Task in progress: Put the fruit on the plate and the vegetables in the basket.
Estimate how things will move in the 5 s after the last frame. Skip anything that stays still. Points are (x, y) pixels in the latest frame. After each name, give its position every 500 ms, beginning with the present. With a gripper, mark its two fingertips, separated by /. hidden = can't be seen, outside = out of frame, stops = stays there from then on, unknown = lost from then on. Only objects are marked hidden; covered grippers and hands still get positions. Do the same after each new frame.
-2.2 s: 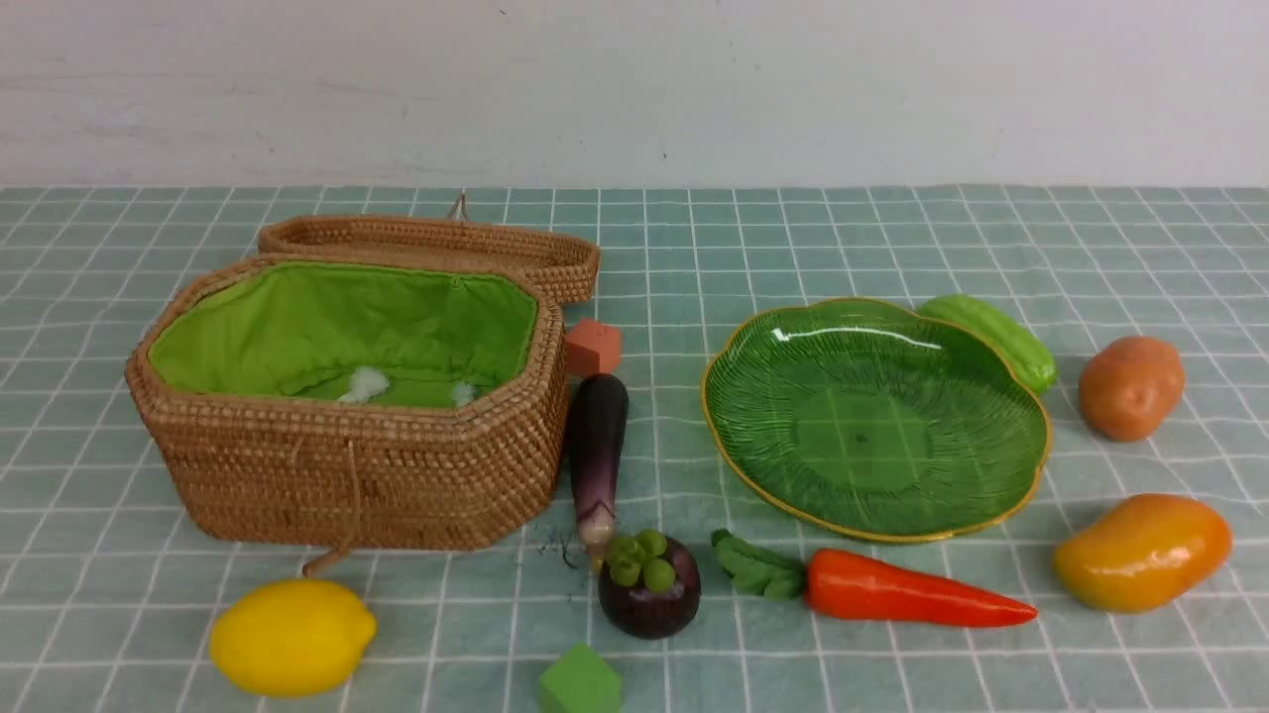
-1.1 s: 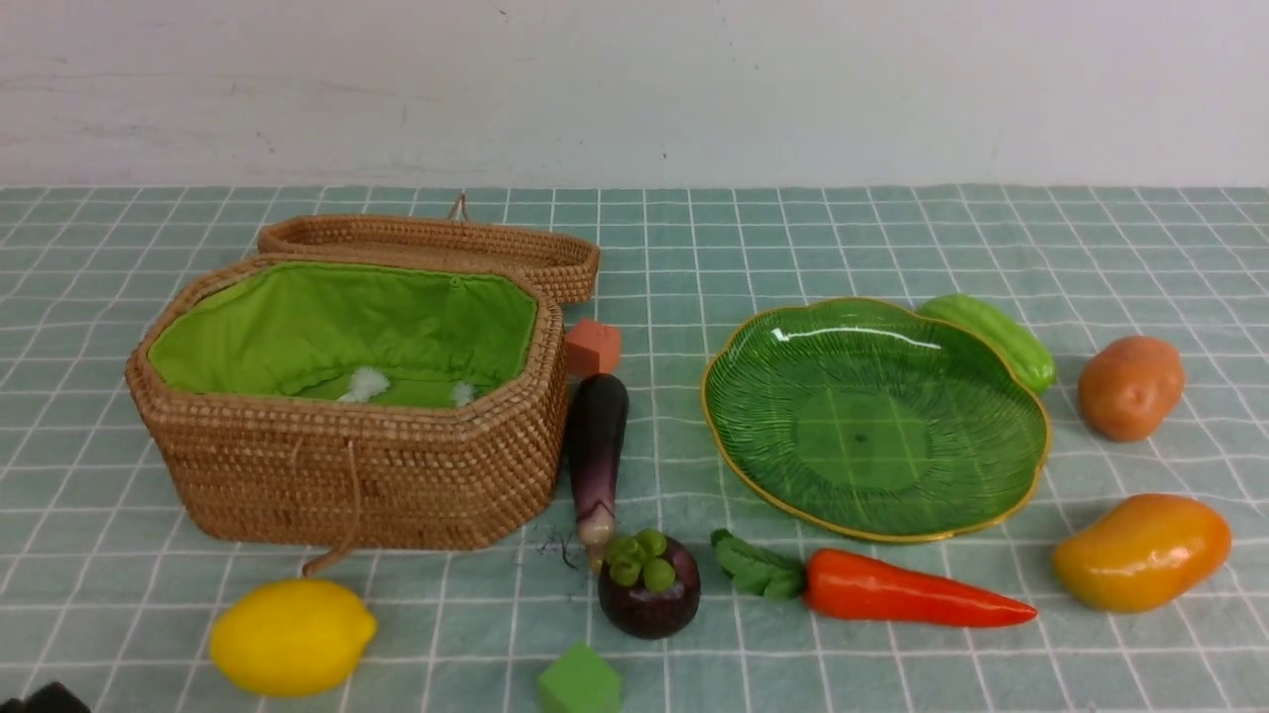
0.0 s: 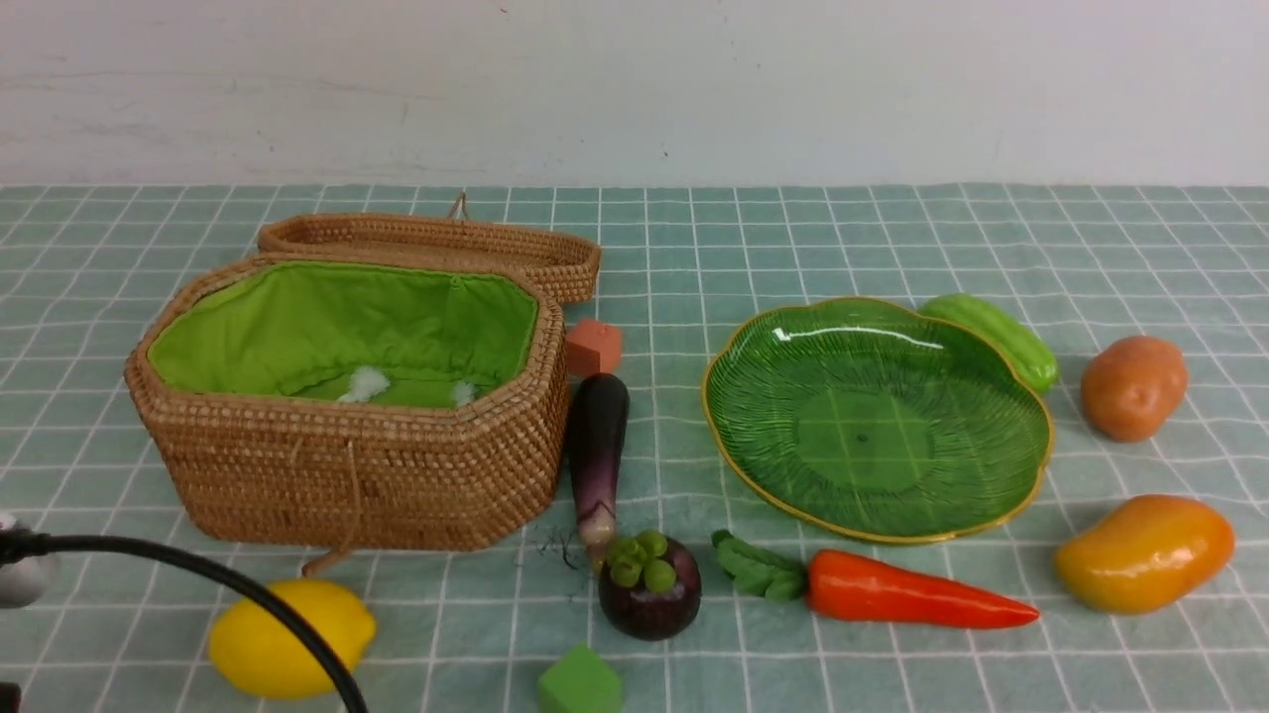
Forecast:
yellow lemon: (294, 636) (294, 636) (294, 636) (296, 634) (299, 633) (297, 645) (293, 663) (295, 597) (453, 459) (823, 390) (845, 417)
robot's left gripper: outside outside (251, 628)/(260, 664) (307, 572)/(316, 678) (311, 591)/(316, 683) (295, 599)/outside (298, 607)/outside (281, 652)/outside (425, 317)/(477, 413) (806, 366)/(868, 431) (843, 396)/(905, 457)

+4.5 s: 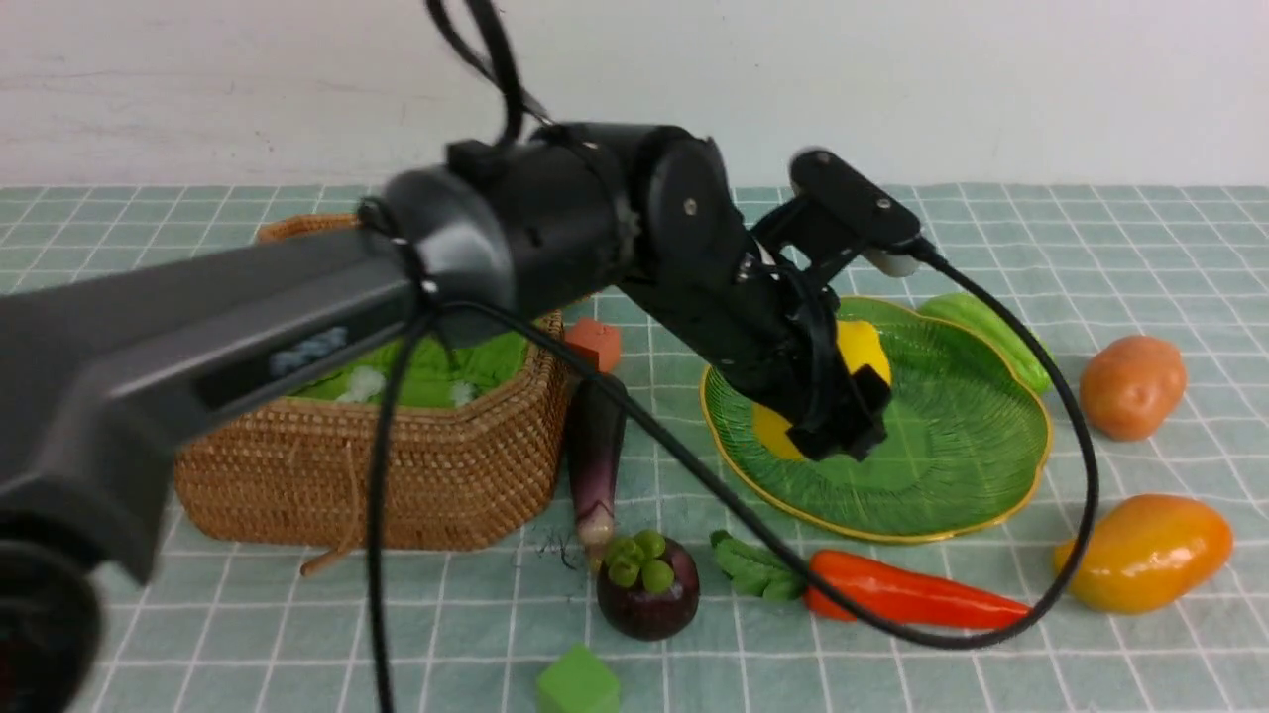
yellow lemon: (823, 390) (845, 417) (866, 444) (858, 424) (865, 437) (866, 429) (866, 436) (906, 402) (879, 410) stops
dark purple mangosteen: (648, 586) (648, 586) (648, 586) (648, 586) (646, 584) (670, 545) (849, 396) (801, 432) (779, 394) stops
robot's left gripper: (806, 366)/(868, 431) (843, 396)/(905, 457) (801, 383)/(860, 430) (649, 471)/(650, 472) (658, 504)/(691, 601) (641, 539)/(657, 621) (830, 354)/(888, 420) (790, 382)/(860, 441) (726, 345)/(778, 372) (649, 441)/(667, 452) (586, 489)/(653, 526)

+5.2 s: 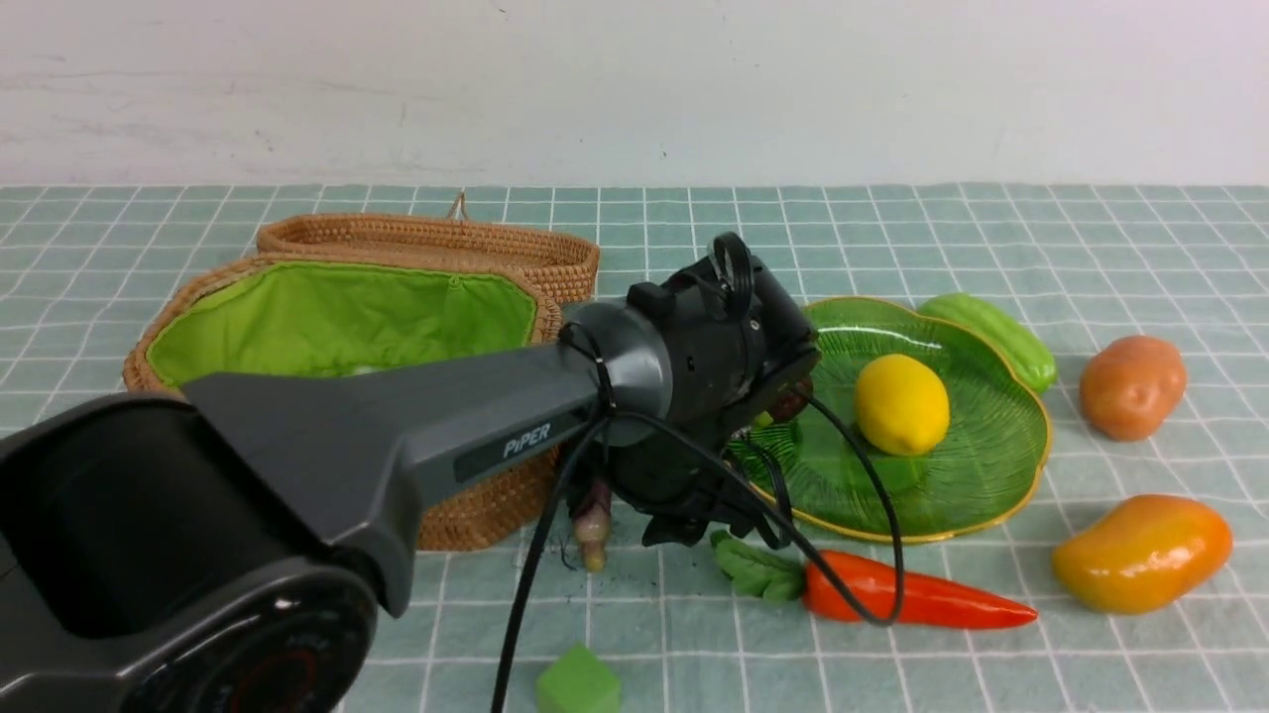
purple eggplant: (597, 461) (597, 459) (617, 454) (617, 450) (526, 393) (435, 337) (392, 331) (420, 402) stops
robot's left gripper: (586, 494)/(651, 528) (574, 497)/(638, 529) (597, 504)/(648, 527) (608, 505)/(641, 518) (607, 325)/(643, 348) (276, 314)/(281, 354) (241, 275)/(260, 342) (352, 235)/(369, 243) (351, 516)/(351, 516) (201, 611)/(201, 611) (205, 636)/(205, 636)
robot's right gripper: outside outside outside outside outside outside outside outside (1018, 558)/(1032, 539) (953, 647)/(969, 584) (934, 649)/(945, 586)

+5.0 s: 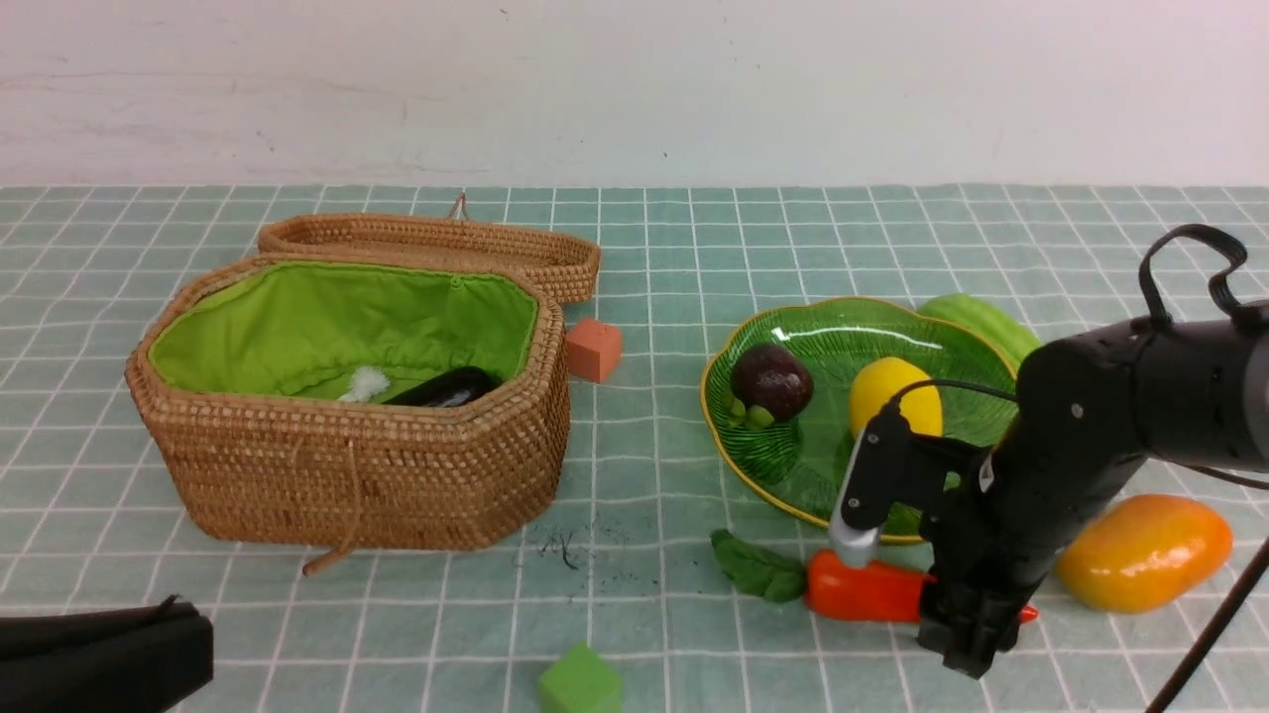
yellow lemon: (896, 412) (896, 412) (896, 412) hidden (896, 412) (896, 412) (896, 412) (896, 412) (896, 412) (893, 411) (870, 404)
orange carrot with green leaves: (872, 584) (872, 582) (888, 594) (743, 441) (378, 196) hidden hidden hidden hidden hidden hidden
orange-yellow mango: (1142, 553) (1142, 553) (1142, 553) (1142, 553) (1142, 553) (1142, 553) (1142, 553) (1142, 553) (1150, 559) (1136, 554) (1031, 478)
robot's left gripper: (205, 636)/(205, 636) (209, 644)/(209, 644) (212, 649)/(212, 649) (188, 616)/(188, 616) (47, 514)/(47, 514) (60, 523)/(60, 523) (148, 482)/(148, 482) (182, 513)/(183, 513) (183, 521)/(183, 521) (189, 531)/(189, 532) (189, 518)/(190, 518)
robot's right gripper: (934, 649)/(945, 586) (934, 647)/(940, 605) (954, 653)/(954, 607) (848, 583)/(860, 540) (383, 260)/(414, 219) (349, 329)/(418, 253) (867, 223)/(871, 221) (1146, 488)/(1217, 517) (1098, 512)/(1198, 573) (1069, 526)/(1158, 564) (937, 362)/(1014, 384)

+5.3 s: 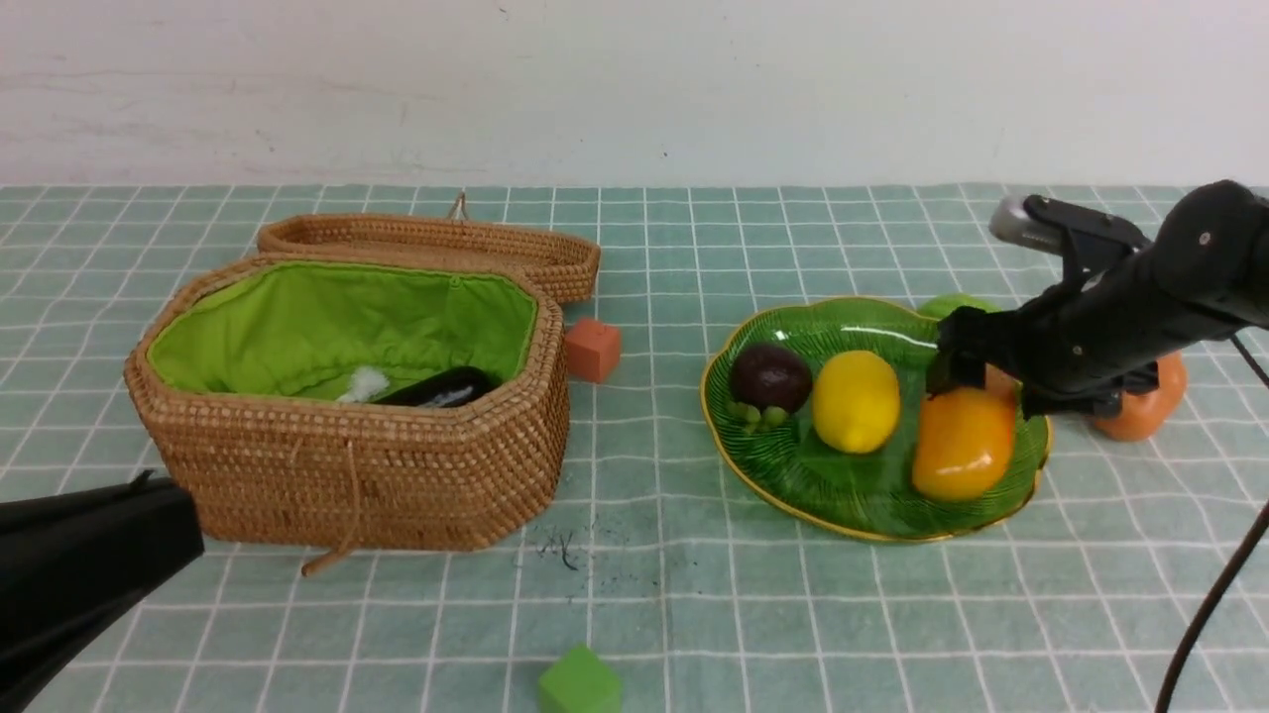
brown potato: (1132, 388) (1132, 388) (1133, 389) (1138, 393) (1144, 388) (1174, 345) (1185, 295) (1168, 263) (1061, 263) (823, 254) (585, 244)
robot's left gripper: (192, 514)/(193, 515) (187, 474)/(188, 474) (187, 474)/(188, 475) (187, 474)/(188, 475) (186, 473)/(189, 476) (186, 479)/(192, 484) (183, 492)/(190, 498) (181, 510)/(188, 515) (181, 518)/(189, 524) (181, 526)/(189, 533) (172, 594)/(181, 602)
robot's right gripper: (928, 383)/(1016, 401) (1093, 327)/(1171, 335) (1107, 334)/(1195, 373) (1086, 375)/(1160, 408) (1083, 381)/(1158, 411) (1080, 390)/(1155, 417) (1121, 247)/(1206, 266) (1073, 247)/(1160, 261) (1078, 249)/(1168, 260) (1061, 280)/(1152, 290) (521, 227)/(594, 185)

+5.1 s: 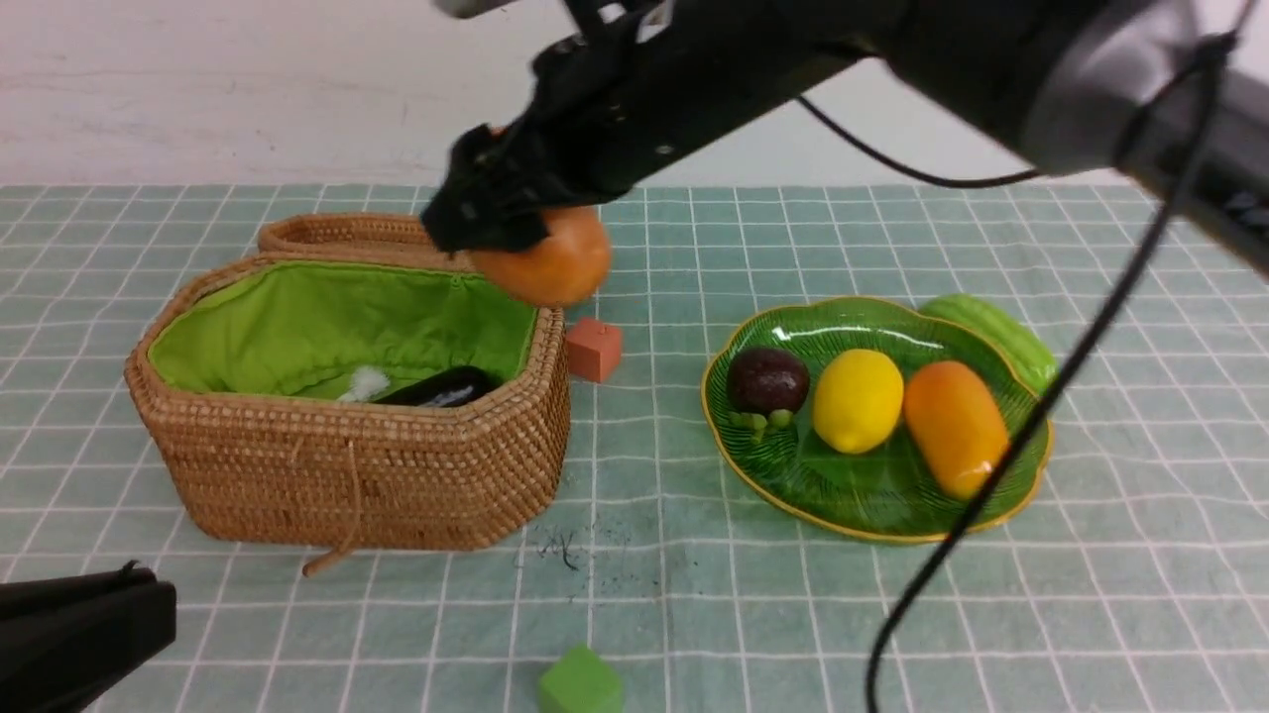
brown potato: (537, 242) (498, 296) (458, 351) (426, 394) stops
light green gourd: (987, 345) hidden hidden hidden (987, 345) (987, 345) (997, 345) (1006, 346) (1015, 347) (1025, 352) (1035, 356)
robot's left gripper: (161, 598)/(170, 605) (0, 522)/(13, 524) outside/(11, 523) (6, 511)/(18, 513) (127, 508)/(137, 513) (201, 564)/(209, 573) (201, 546)/(210, 554) stops
robot's right gripper: (434, 227)/(507, 178) (309, 256)/(379, 211) (319, 261)/(388, 212) (331, 257)/(400, 201) (658, 113)/(662, 107) (1117, 199)/(1126, 197) (956, 294)/(1024, 294) (955, 300)/(1014, 301) (962, 323)/(1024, 322) (973, 340)/(1030, 337) (979, 344)/(1026, 342)

